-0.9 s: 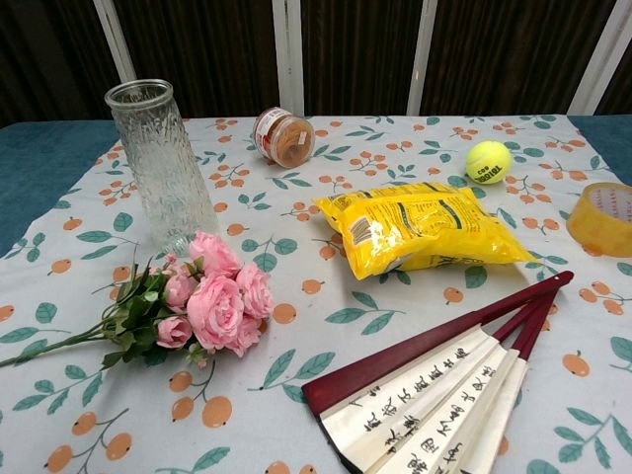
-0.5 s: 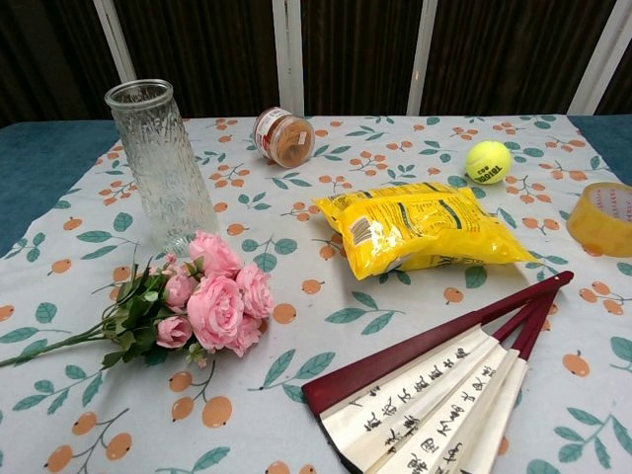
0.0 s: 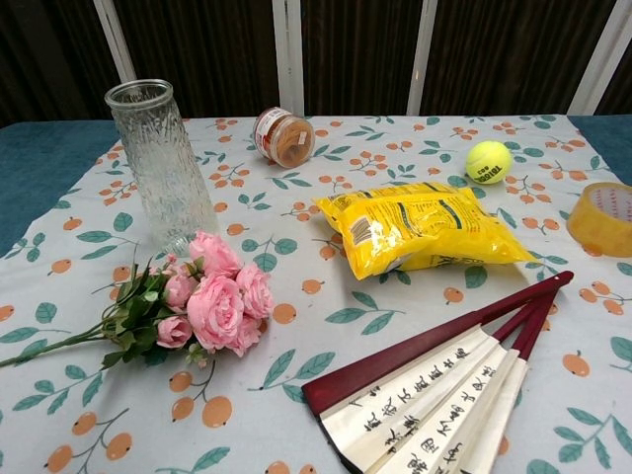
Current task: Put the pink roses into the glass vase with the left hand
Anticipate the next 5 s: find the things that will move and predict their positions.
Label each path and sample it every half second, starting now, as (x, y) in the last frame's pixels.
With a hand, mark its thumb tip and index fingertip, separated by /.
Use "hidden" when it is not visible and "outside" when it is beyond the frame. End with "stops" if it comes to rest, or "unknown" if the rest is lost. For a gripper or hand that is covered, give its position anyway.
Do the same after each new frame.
pink rose bouquet: (180, 308) (180, 308) (180, 308) (180, 308) (175, 303) (183, 288) (234, 237) (254, 94) (156, 13) (119, 11) (138, 15)
left robot hand: outside outside (48, 332)/(96, 223) (122, 345)/(156, 240) (171, 338)/(191, 251) (193, 309)/(201, 244) (243, 261)/(245, 182) outside outside outside outside

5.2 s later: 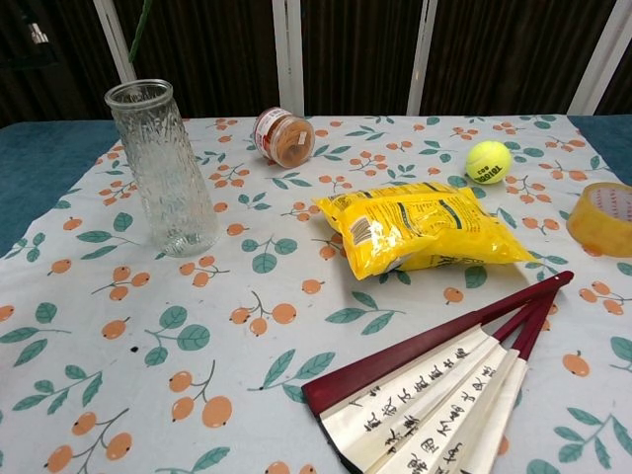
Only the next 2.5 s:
pink rose bouquet: (144, 18) (153, 20) (164, 20) (161, 35) (163, 47) (170, 55)
left robot hand: outside outside outside (153, 8)/(148, 0) (135, 47)/(118, 2) outside

